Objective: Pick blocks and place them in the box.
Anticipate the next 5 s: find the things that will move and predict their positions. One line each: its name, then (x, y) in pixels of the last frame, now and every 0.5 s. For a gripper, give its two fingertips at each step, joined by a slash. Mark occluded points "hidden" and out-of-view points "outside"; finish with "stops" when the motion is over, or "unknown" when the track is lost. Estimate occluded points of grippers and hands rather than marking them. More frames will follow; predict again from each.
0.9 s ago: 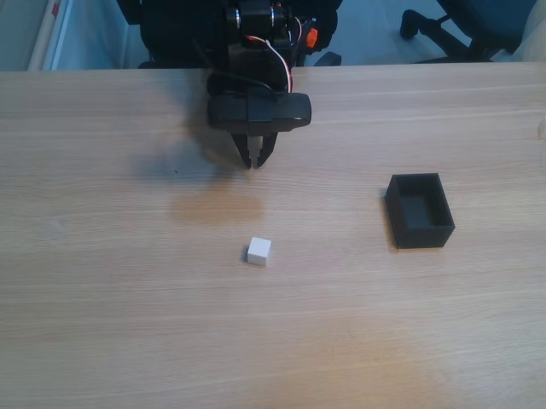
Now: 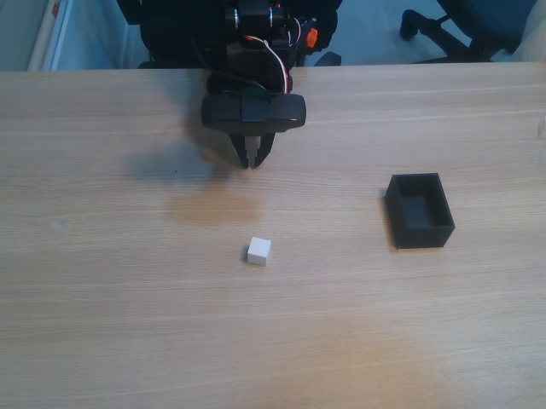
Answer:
white cube block: (259, 251) (259, 251) (259, 251) (259, 251) (259, 251) (259, 251) (276, 238) (293, 224) (310, 210) (384, 186) (416, 198)
black robot gripper: (247, 168)/(255, 168) (249, 168)/(259, 167) (255, 169)/(272, 169) (264, 181)/(306, 181) (258, 208)/(303, 208) (244, 236)/(290, 239) (262, 230)/(301, 231) (280, 223)/(312, 224) (298, 216)/(323, 216) (372, 193)/(398, 191) (411, 179)/(443, 177)

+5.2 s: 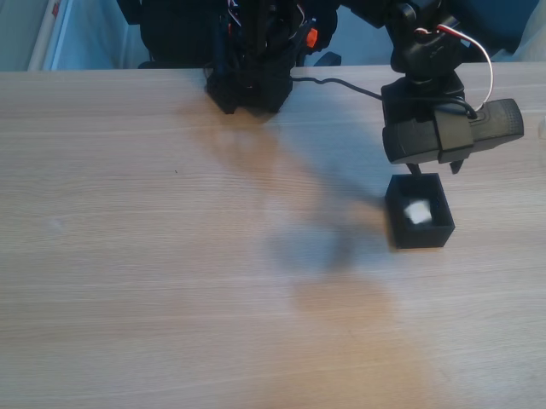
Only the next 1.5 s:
black robot gripper: (417, 176)/(454, 174) (352, 178)/(378, 176) (287, 179)/(302, 178) (248, 180)/(257, 179)

